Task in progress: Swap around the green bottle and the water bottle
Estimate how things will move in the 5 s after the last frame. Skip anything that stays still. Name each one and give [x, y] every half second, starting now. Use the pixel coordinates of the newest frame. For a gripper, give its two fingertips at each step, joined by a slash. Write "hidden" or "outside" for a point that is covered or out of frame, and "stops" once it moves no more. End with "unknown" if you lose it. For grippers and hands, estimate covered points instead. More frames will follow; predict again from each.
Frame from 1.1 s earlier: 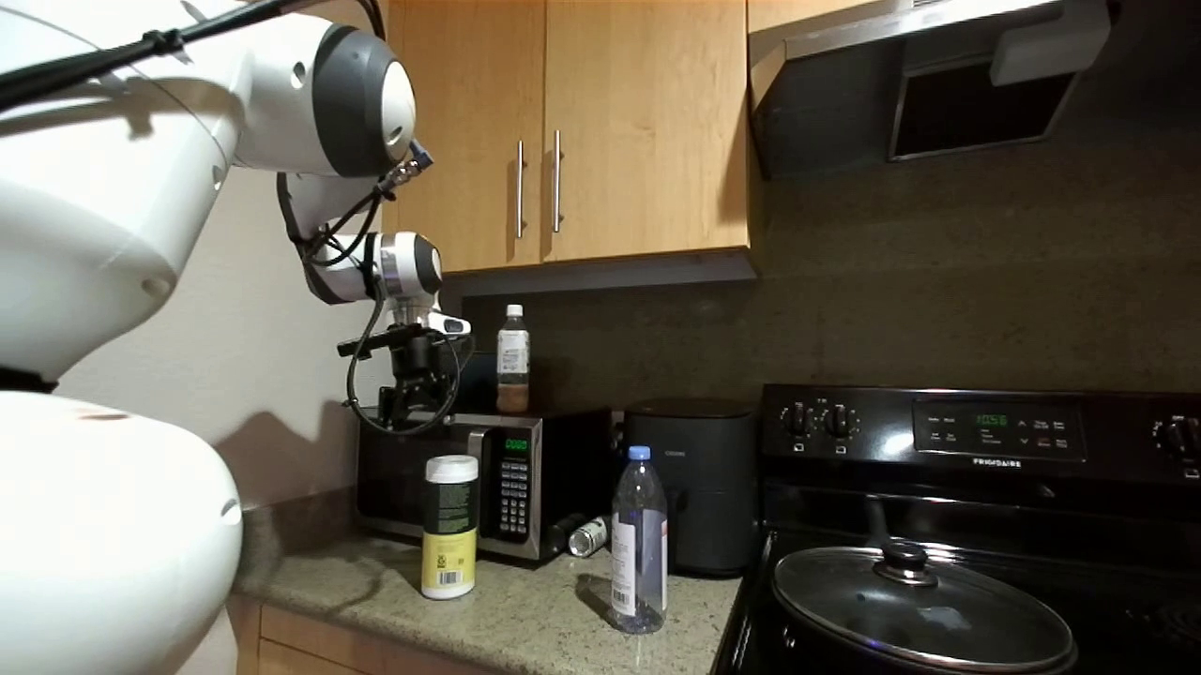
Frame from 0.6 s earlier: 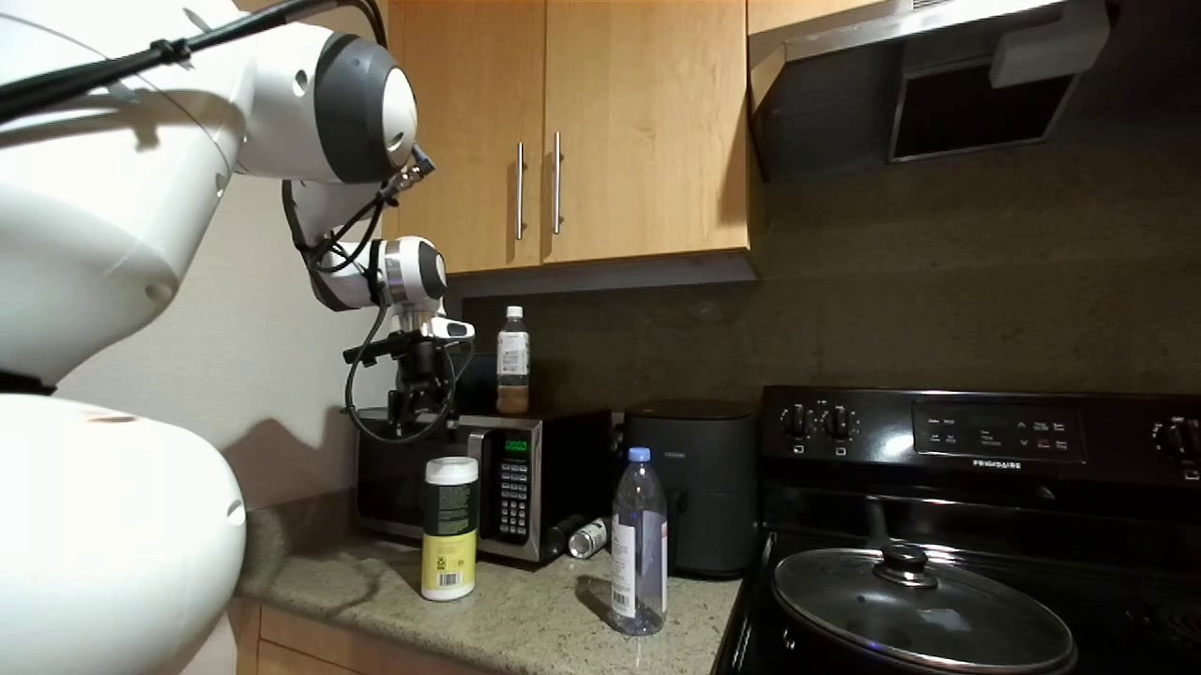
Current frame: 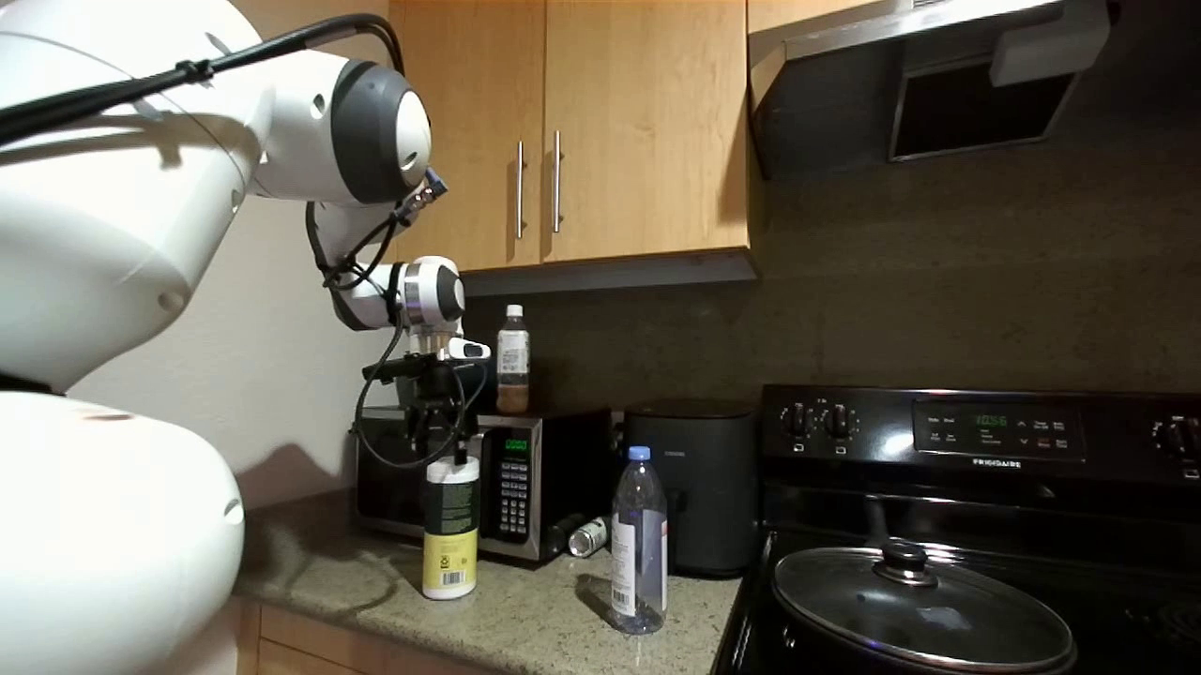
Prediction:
green and yellow canister with white lid: [450, 527] [450, 527] [451, 527] [452, 527] [461, 528] [478, 531] [491, 535] [498, 538] stops
gripper: [460, 464]/[425, 465] [462, 465]/[427, 466] [462, 474]/[425, 475] [466, 475]/[427, 476] [470, 477]/[433, 477] [485, 478]/[450, 478] [501, 484]/[469, 484] [499, 494]/[468, 493] [511, 488]/[482, 487] stops

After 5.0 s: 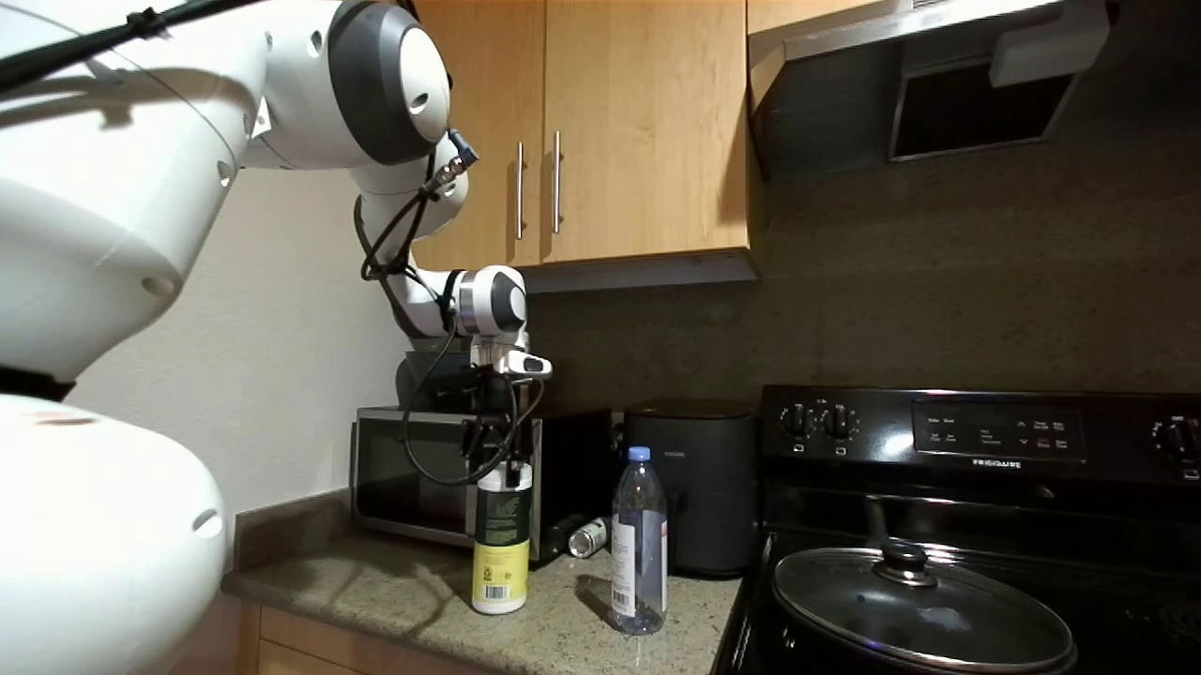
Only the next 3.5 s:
green and yellow canister with white lid: [501, 536] [511, 534] [520, 534] [537, 538] [552, 542] stops
gripper: [512, 486]/[478, 484] [529, 485]/[493, 482] [538, 485]/[502, 482] [555, 487]/[519, 484] [567, 490]/[533, 487] [569, 498]/[533, 495] [566, 494]/[530, 492] [560, 439]/[528, 441]

